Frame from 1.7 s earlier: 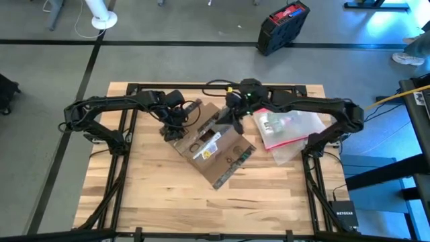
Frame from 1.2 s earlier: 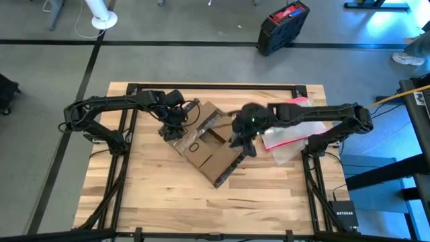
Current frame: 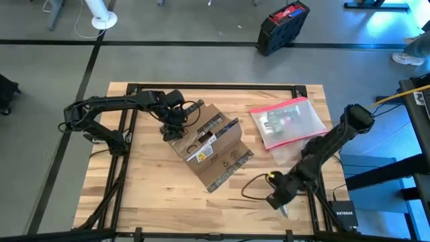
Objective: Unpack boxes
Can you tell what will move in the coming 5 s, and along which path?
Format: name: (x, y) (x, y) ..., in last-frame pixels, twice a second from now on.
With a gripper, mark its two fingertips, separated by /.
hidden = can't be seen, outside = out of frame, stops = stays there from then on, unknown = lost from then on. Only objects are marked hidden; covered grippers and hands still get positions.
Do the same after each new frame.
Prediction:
brown cardboard box: (208, 145) (208, 145) (208, 145) (209, 147) (208, 149) (207, 150) (204, 150) (202, 148) (201, 147) (200, 131) (205, 110)
robot's left gripper: (181, 132)/(181, 138) (181, 132)/(180, 138) (182, 132)/(180, 139) (181, 136)/(179, 143) (181, 138)/(179, 145) (182, 131)/(183, 137) (190, 128)/(189, 136) (186, 119)/(186, 128) (179, 117)/(179, 117) (179, 105)/(179, 105) (180, 80)/(180, 80)
robot's right gripper: (276, 203)/(279, 201) (283, 202)/(289, 200) (254, 154)/(258, 149) (233, 121)/(234, 115) (231, 136)/(230, 131) (236, 151)/(234, 146) (227, 148)/(227, 147) (224, 147)/(224, 147) (225, 151)/(225, 151) (227, 142)/(227, 142) (228, 142)/(228, 137)

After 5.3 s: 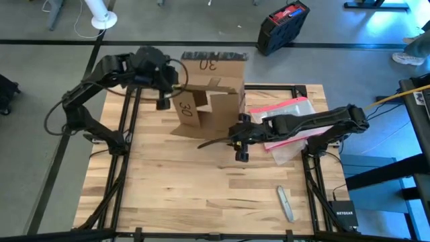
brown cardboard box: (210, 99) (209, 117) (208, 134) (220, 126) (225, 121) (229, 123) (230, 124) (229, 125) (229, 124) (229, 123) (229, 134)
robot's left gripper: (182, 86)/(182, 86) (178, 118)/(178, 118) (188, 115)/(188, 115) (196, 113)/(196, 113) (197, 117)/(197, 117) (201, 124)/(201, 124) (203, 119)/(203, 119) (197, 123)/(197, 126) (179, 145)/(178, 146) (187, 142)/(186, 143) (185, 115)/(182, 119)
robot's right gripper: (228, 144)/(229, 136) (228, 157)/(228, 149) (222, 159)/(223, 151) (213, 155)/(216, 147) (211, 142)/(216, 136) (210, 140)/(215, 134) (206, 149)/(206, 148) (217, 166)/(217, 166) (230, 159)/(230, 159) (232, 154)/(232, 154) (234, 171)/(234, 171)

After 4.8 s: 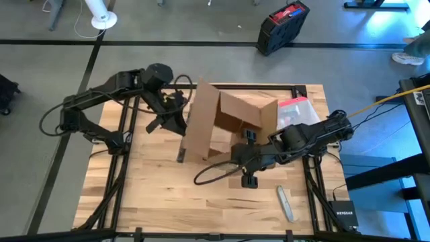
brown cardboard box: (229, 127) (228, 145) (226, 146) (223, 142) (216, 140) (214, 137) (212, 126) (209, 128) (205, 136) (207, 148) (210, 158)
robot's left gripper: (187, 131)/(185, 134) (187, 106)/(185, 112) (205, 110)/(202, 116) (205, 124)/(201, 131) (212, 111)/(209, 120) (207, 111)/(207, 112) (201, 92)/(201, 93) (190, 92)/(190, 92) (181, 118)/(181, 118) (178, 128)/(178, 128) (176, 136)/(176, 136)
robot's right gripper: (232, 162)/(232, 162) (235, 175)/(235, 175) (233, 174)/(233, 174) (229, 166)/(229, 166) (224, 169)/(224, 169) (223, 169)/(223, 169) (230, 154)/(230, 154) (241, 143)/(241, 143) (243, 140)/(243, 140) (239, 146)/(241, 139) (238, 141)/(241, 133)

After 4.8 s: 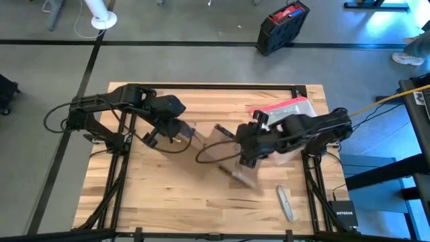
brown cardboard box: (211, 156) (210, 162) (209, 168) (206, 169) (203, 172) (202, 174) (201, 174) (201, 170) (201, 166) (199, 160) (196, 153)
robot's left gripper: (176, 132)/(176, 132) (167, 146)/(166, 146) (168, 149)/(161, 157) (161, 148)/(155, 156) (154, 151)/(150, 159) (158, 149)/(155, 158) (170, 159)/(168, 167) (170, 156)/(168, 164) (172, 149)/(173, 156) (183, 131)/(186, 137) (192, 120)/(194, 124)
robot's right gripper: (237, 143)/(240, 134) (238, 143)/(241, 135) (235, 136)/(238, 128) (215, 151)/(217, 143) (201, 163)/(201, 157) (197, 167)/(198, 161) (212, 175)/(212, 168) (215, 177)/(215, 170) (226, 185)/(225, 178) (207, 183)/(207, 178) (191, 168)/(192, 163)

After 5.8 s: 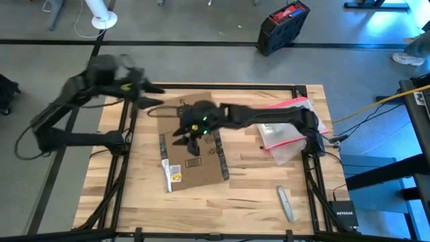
robot's left gripper: (167, 93)/(166, 102) (137, 96)/(136, 105) (136, 96)/(136, 103) (145, 102)/(146, 109) (154, 106)/(156, 112) (156, 108)/(158, 114) (156, 109)/(159, 115) (154, 106)/(158, 112) (154, 106)/(158, 111) (153, 105)/(157, 111) (154, 110)/(158, 115)
robot's right gripper: (172, 144)/(172, 137) (215, 112)/(216, 103) (260, 117)/(260, 109) (258, 126)/(260, 119) (260, 123)/(262, 117) (263, 116)/(265, 111) (265, 114)/(268, 109) (267, 115)/(270, 110) stops

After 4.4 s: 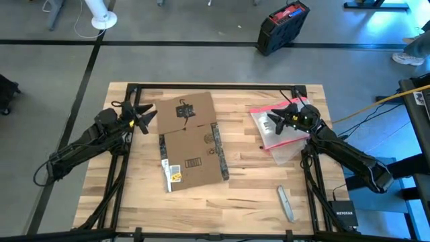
robot's left gripper: (153, 105)/(157, 111) (154, 109)/(158, 114) (152, 117)/(157, 122) (151, 120)/(155, 125) (150, 116)/(155, 120) (139, 107)/(146, 107) (141, 102)/(147, 102) (164, 122)/(164, 131) (168, 124)/(168, 133) stops
robot's right gripper: (268, 114)/(271, 110) (268, 114)/(271, 110) (268, 114)/(271, 110) (268, 114)/(271, 110) (268, 114)/(271, 110) (268, 114)/(271, 111) (276, 152)/(271, 145) (277, 155)/(272, 149) (273, 153)/(268, 148) (271, 153)/(266, 147) (274, 151)/(269, 145)

